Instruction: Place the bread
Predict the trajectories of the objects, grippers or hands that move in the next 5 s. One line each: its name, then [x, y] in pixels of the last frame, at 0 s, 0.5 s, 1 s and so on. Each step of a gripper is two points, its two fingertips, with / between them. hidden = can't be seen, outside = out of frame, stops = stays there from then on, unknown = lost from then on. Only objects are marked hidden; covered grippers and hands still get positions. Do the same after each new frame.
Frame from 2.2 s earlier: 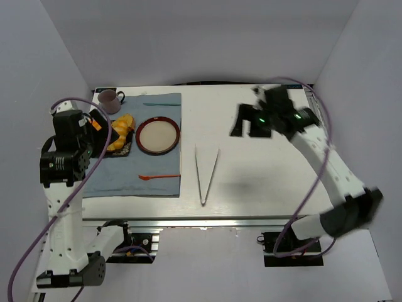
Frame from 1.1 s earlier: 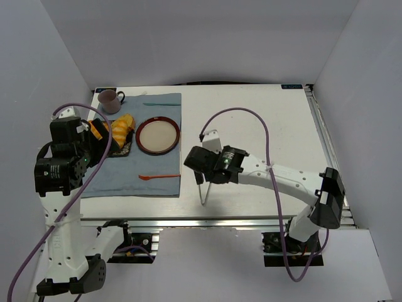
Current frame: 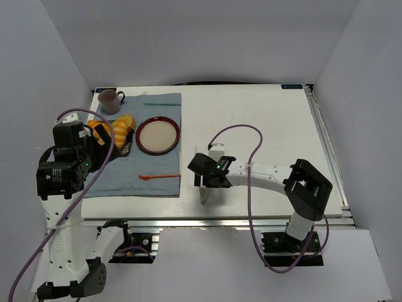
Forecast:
metal tongs: [205, 174] [205, 174] [205, 174] [204, 174] [205, 167] [201, 145] [168, 132] [145, 134] [137, 136] [134, 145] [135, 153]
robot's left gripper: [94, 162]/[118, 148] [97, 164]/[120, 150] [97, 164]/[121, 151] [97, 164]/[121, 151] [98, 164]/[121, 151] [100, 150]/[123, 137] [88, 135]/[111, 120] [59, 123]/[83, 102] [57, 129]/[80, 107] [59, 131]/[82, 110] [59, 133]/[82, 111]
robot's right gripper: [201, 182]/[221, 183] [194, 186]/[213, 186] [194, 184]/[213, 185] [197, 182]/[212, 183] [207, 180]/[212, 180] [203, 157]/[210, 155] [166, 138]/[173, 133] [142, 143]/[150, 138] [137, 140]/[146, 138] [133, 156]/[144, 154] [134, 162]/[145, 161]

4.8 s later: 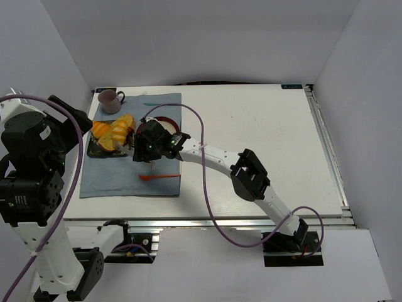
metal tongs: [136, 151] [134, 157] [135, 153] [162, 138] [175, 142] [176, 143] [175, 142] [176, 140] [202, 146] [225, 169] [213, 176]
striped golden bread roll: [120, 133] [119, 133] [118, 135] [141, 119] [155, 130] [157, 134] stops
seeded bread slice: [109, 142] [109, 142] [109, 142] [120, 145] [123, 147] stops
robot's left gripper: [59, 133]/[82, 111] [60, 133]/[83, 111] [63, 138]/[85, 116] [60, 139]/[79, 116] [62, 137]/[80, 114] [61, 137]/[80, 114] [61, 137]/[80, 114] [60, 137]/[81, 115] [62, 139]/[82, 117] [67, 139]/[88, 118] [67, 139]/[88, 118]
robot's right gripper: [133, 159]/[144, 158] [134, 164]/[142, 163] [136, 162]/[141, 161] [161, 141]/[166, 140] [177, 149]/[182, 148] [177, 150]/[182, 149] [175, 148]/[184, 147] [175, 146]/[186, 145] [207, 146]/[219, 145] [222, 174]/[234, 172] [210, 185]/[222, 182]

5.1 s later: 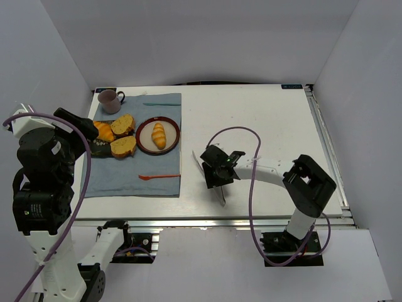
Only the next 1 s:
robot's right gripper: [209, 186]/[221, 183] [201, 191]/[218, 186] [198, 165]/[219, 161]

